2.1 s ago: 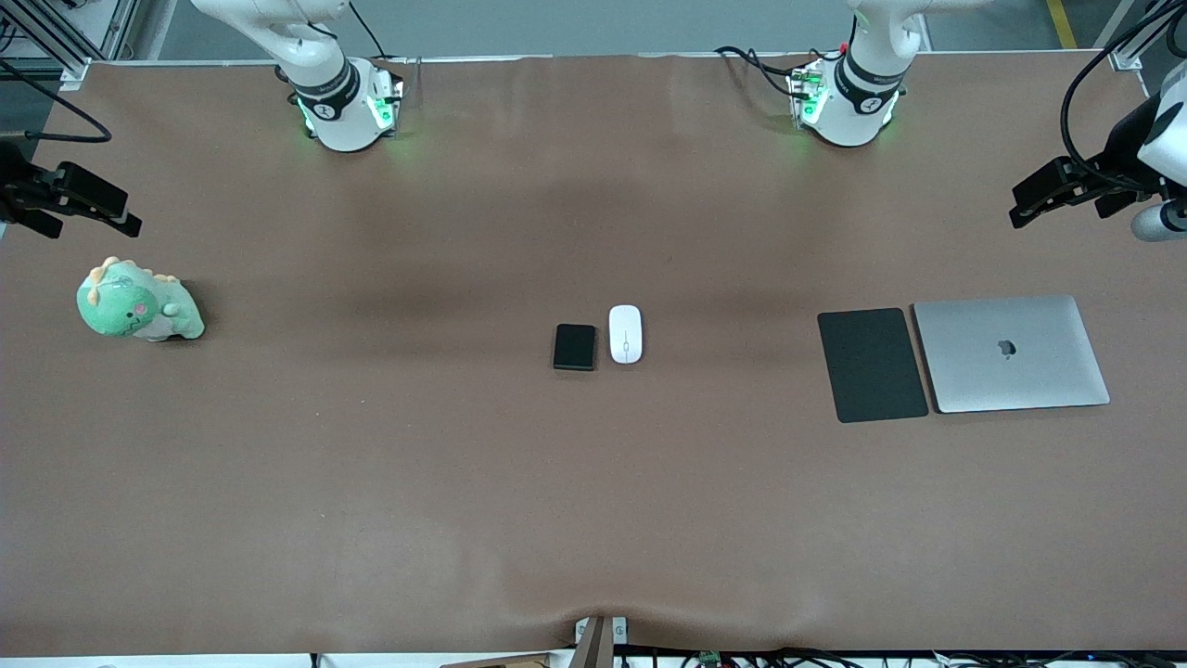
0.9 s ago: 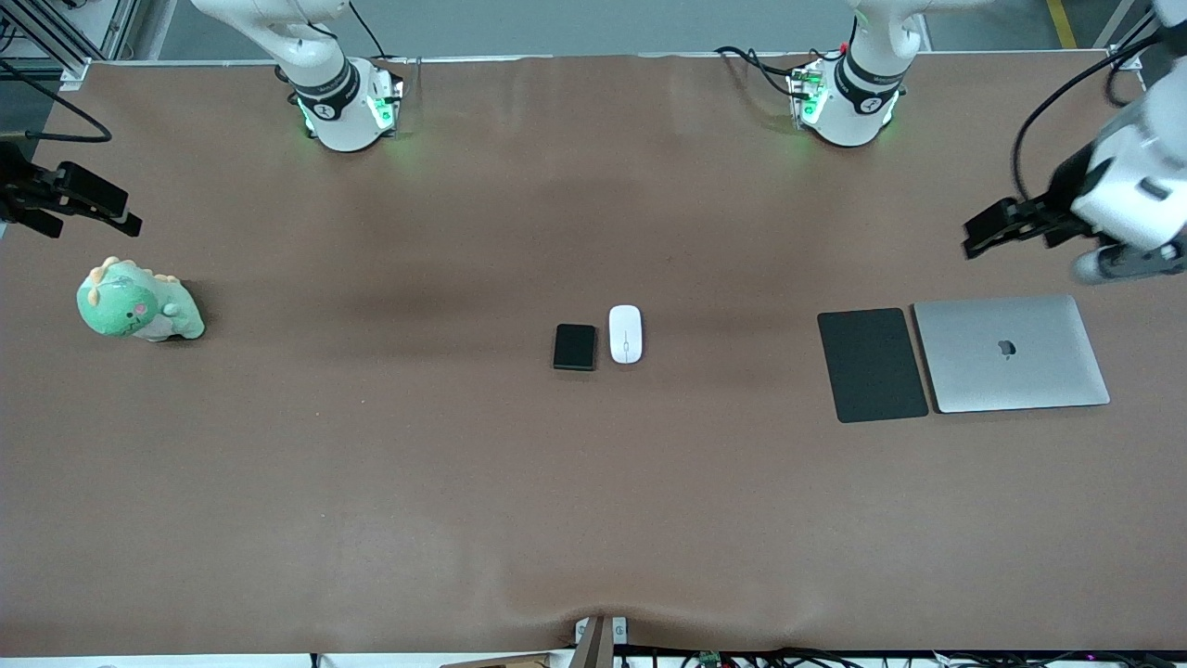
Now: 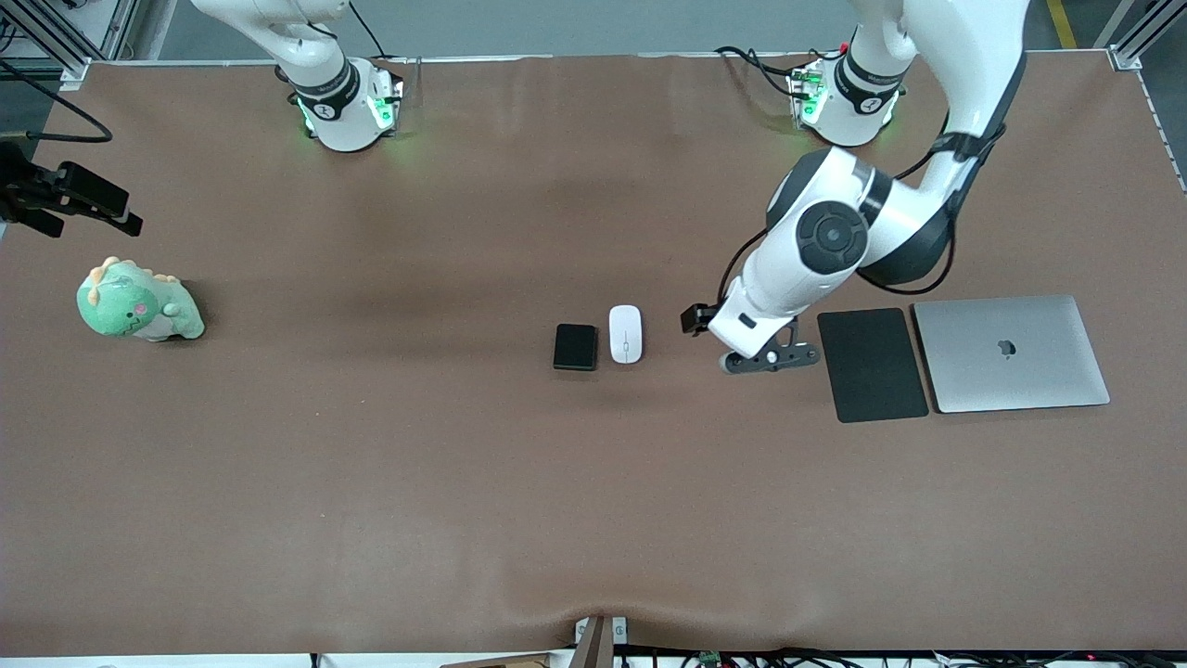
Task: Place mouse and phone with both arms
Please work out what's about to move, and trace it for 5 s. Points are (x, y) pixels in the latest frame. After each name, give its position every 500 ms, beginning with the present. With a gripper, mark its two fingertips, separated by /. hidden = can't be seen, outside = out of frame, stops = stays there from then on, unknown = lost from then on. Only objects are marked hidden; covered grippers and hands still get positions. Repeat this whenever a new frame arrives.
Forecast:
white computer mouse: (625, 334) (625, 334) hidden hidden hidden hidden hidden hidden hidden (831, 356) (865, 345)
robot's left gripper: (696, 331)/(750, 325) (644, 331)/(695, 330) (615, 333)/(663, 329) (603, 333)/(649, 329) (607, 335)/(651, 331) (609, 334)/(648, 331) (613, 337)/(646, 334) (635, 350)/(665, 347) (718, 369)/(752, 363) (824, 363)/(860, 359) (850, 350)/(885, 345)
robot's right gripper: (65, 231)/(138, 229) (66, 231)/(138, 229) (68, 231)/(140, 229) (125, 239)/(197, 231) (206, 261)/(274, 246) (262, 303)/(323, 289) (335, 341)/(393, 330) (404, 347)/(461, 345) (471, 356)/(524, 360) (522, 353)/(570, 359) (542, 356)/(590, 361)

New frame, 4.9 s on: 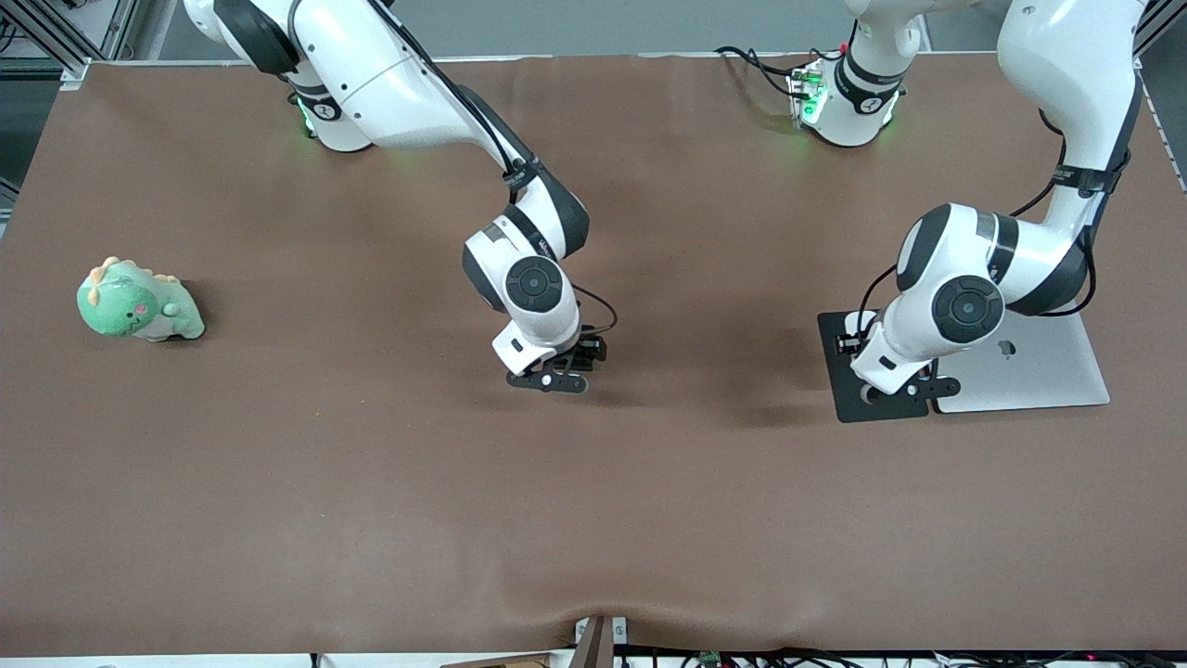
white computer mouse: (862, 343) (870, 354) (870, 362) (874, 367) stops
small black phone: (575, 347) (575, 347) (575, 347) (575, 347) (565, 353) (547, 364) (510, 373) (356, 373) (267, 371) (237, 367) (230, 356)
robot's left gripper: (848, 349)/(883, 344) (863, 362)/(896, 358) (855, 368)/(887, 365) (864, 372)/(894, 370) (859, 373)/(901, 372) (906, 373)/(961, 369) (1023, 335)/(1096, 321) (1036, 289)/(1114, 275) (1048, 265)/(1130, 251) (1050, 267)/(1133, 252) (1041, 243)/(1125, 226)
robot's right gripper: (540, 355)/(588, 360) (546, 361)/(593, 364) (548, 362)/(596, 366) (554, 362)/(601, 366) (558, 357)/(604, 361) (559, 361)/(598, 364) (480, 387)/(523, 399) (325, 387)/(368, 398) (237, 384)/(278, 390) (205, 381)/(244, 385) (213, 367)/(251, 370)

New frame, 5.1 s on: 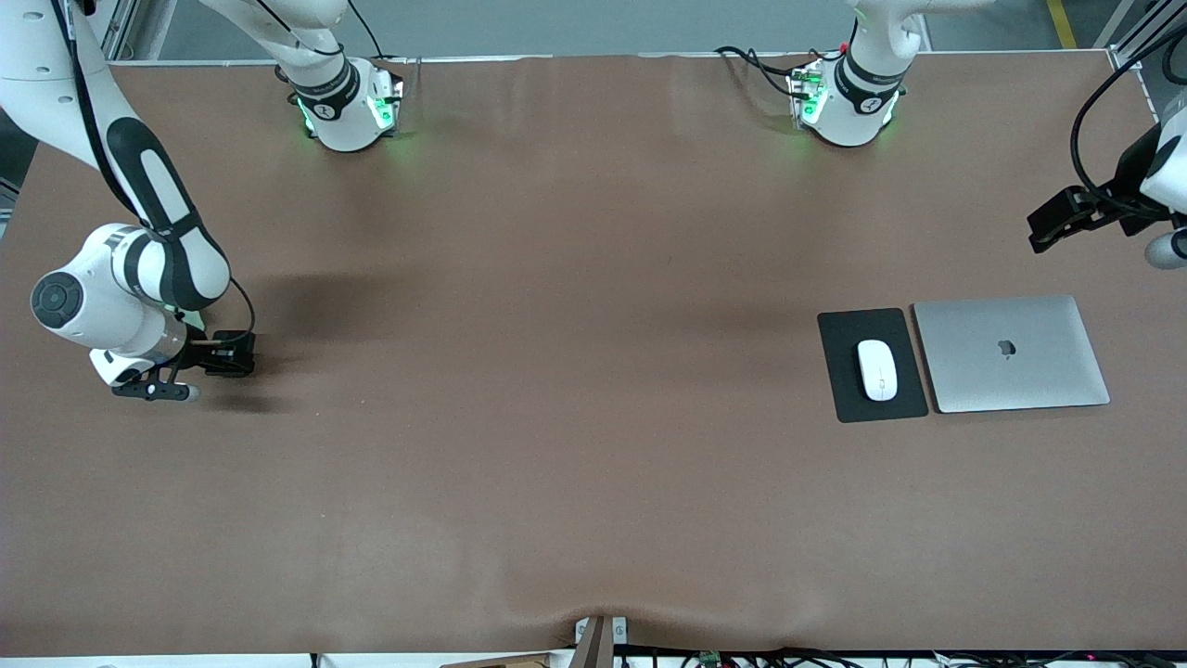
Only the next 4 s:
robot's right gripper: (210, 364)/(247, 367) (218, 358)/(256, 361) (211, 361)/(256, 363) (207, 368)/(259, 367) (153, 303)/(216, 303) (120, 240)/(189, 237) (135, 223)/(206, 220) stops

